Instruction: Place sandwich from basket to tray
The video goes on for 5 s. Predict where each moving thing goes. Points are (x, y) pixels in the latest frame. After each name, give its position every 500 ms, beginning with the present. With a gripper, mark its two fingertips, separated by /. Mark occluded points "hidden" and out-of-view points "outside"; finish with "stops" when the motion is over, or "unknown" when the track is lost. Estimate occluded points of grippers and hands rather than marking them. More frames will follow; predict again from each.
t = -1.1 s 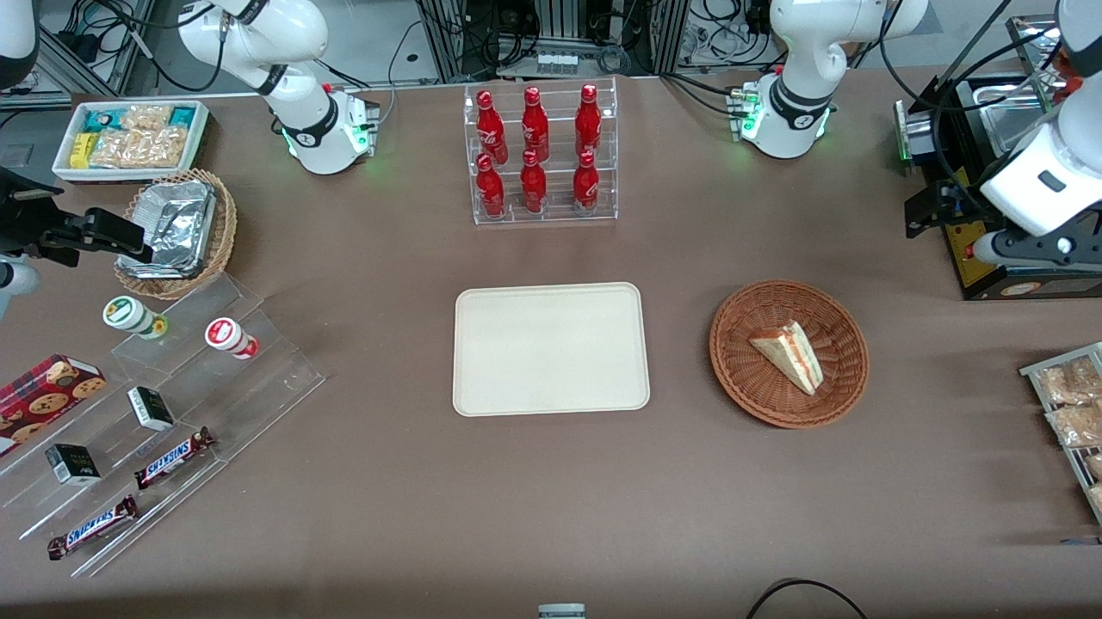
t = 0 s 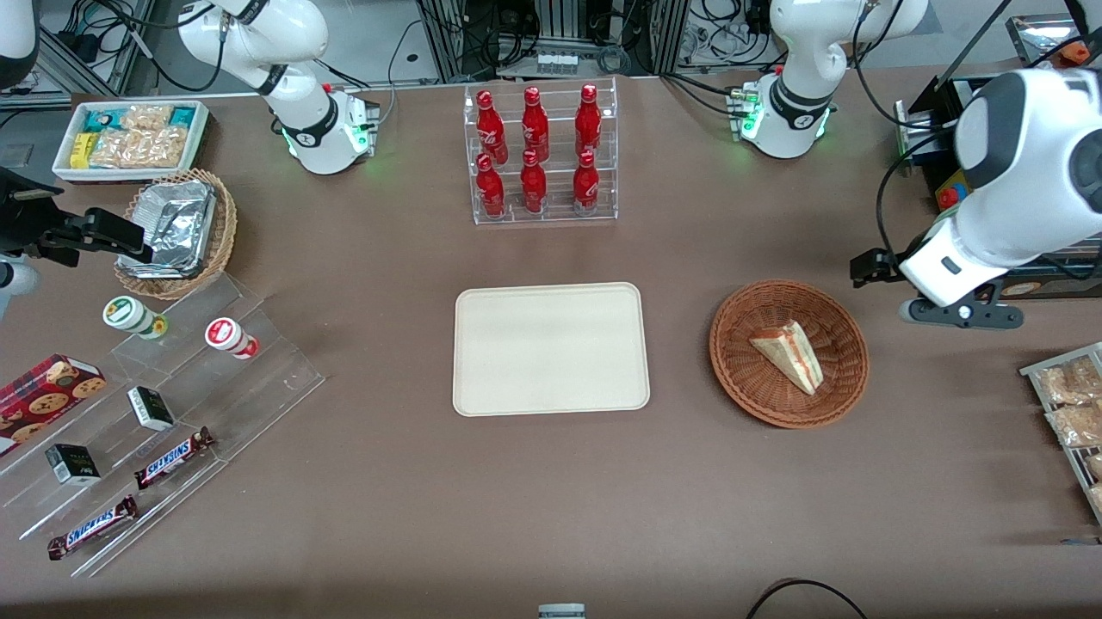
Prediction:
triangular sandwich: (789, 354) (789, 354) (789, 354) (789, 354) (789, 354) (789, 354) (789, 354) (789, 354) (789, 354) (766, 357) (696, 354)
gripper: (858, 283)/(918, 287) (831, 299)/(886, 298) (818, 316)/(863, 296) (799, 338)/(827, 303) (786, 342)/(810, 304) (784, 346)/(808, 308) (778, 356)/(801, 317) (774, 359)/(796, 322) (781, 348)/(789, 335) (762, 341)/(768, 335) (690, 324)/(698, 320)

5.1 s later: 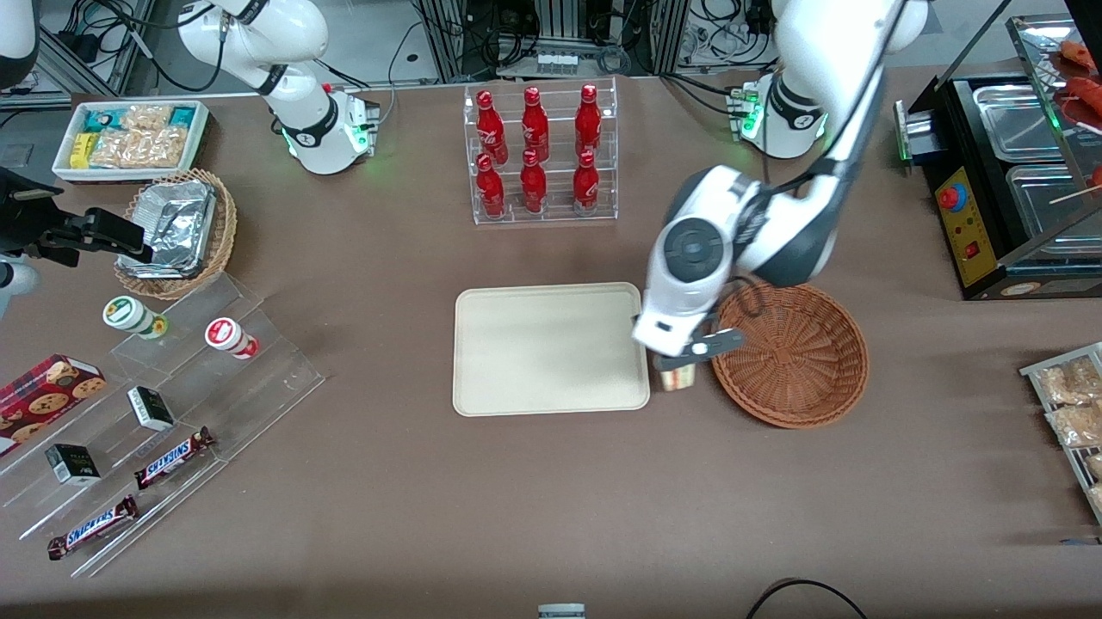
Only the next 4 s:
triangular sandwich: (678, 352) (618, 351) (557, 349) stops
gripper: (671, 326)/(679, 323) (588, 329)/(595, 328) (546, 326)/(553, 324) (545, 328)/(554, 325) (521, 333)/(562, 320) (552, 333)/(601, 319) (637, 339)/(690, 331) (718, 316)/(775, 315) (815, 262)/(875, 273)

